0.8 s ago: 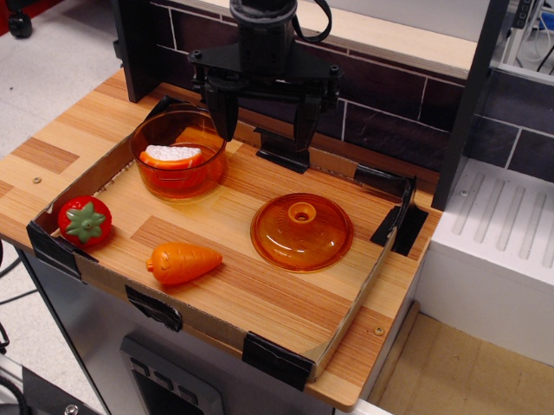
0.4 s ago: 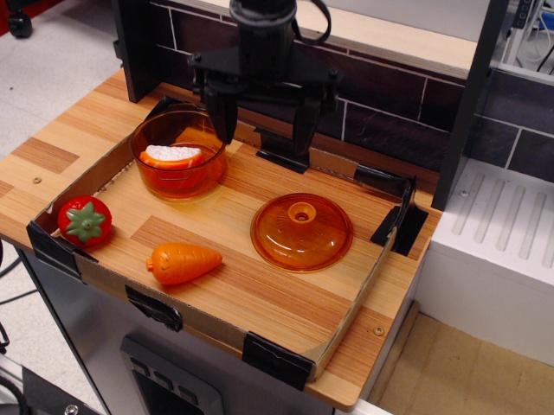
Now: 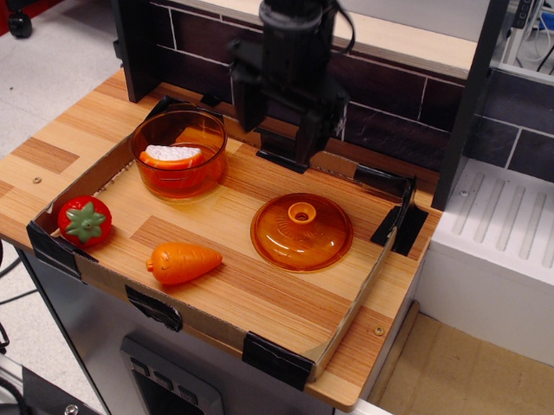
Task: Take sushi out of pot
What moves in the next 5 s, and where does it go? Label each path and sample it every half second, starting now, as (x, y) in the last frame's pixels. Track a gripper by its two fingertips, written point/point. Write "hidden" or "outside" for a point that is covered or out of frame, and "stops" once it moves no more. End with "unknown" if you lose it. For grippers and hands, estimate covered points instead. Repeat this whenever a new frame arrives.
salmon sushi toy: (171, 161) (171, 161) (171, 161) (171, 161) (171, 161) (172, 160) (174, 158) (177, 156) (176, 152) (171, 100) (214, 124)
black robot gripper: (248, 131)/(303, 162) (225, 61)/(247, 87) (175, 48)/(176, 74) (176, 83)/(173, 115) (181, 110)/(177, 143) (178, 118)/(173, 152) (180, 131)/(176, 162) (183, 143)/(179, 172) (182, 146)/(179, 170) (177, 96)/(175, 118) (220, 126)/(216, 148)

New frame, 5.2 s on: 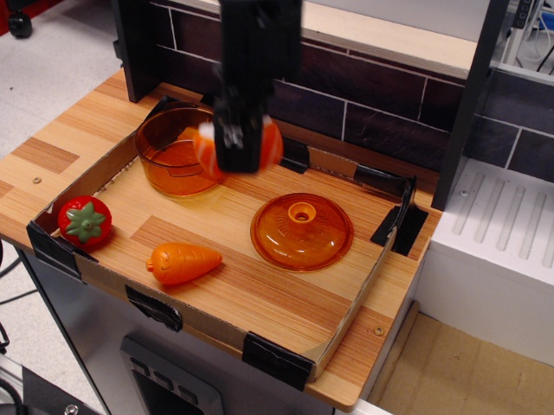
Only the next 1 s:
salmon sushi toy: (237, 145) (272, 246) (274, 290)
black robot gripper: (241, 150)/(237, 172) (280, 253)/(274, 277) (286, 296)/(279, 321)

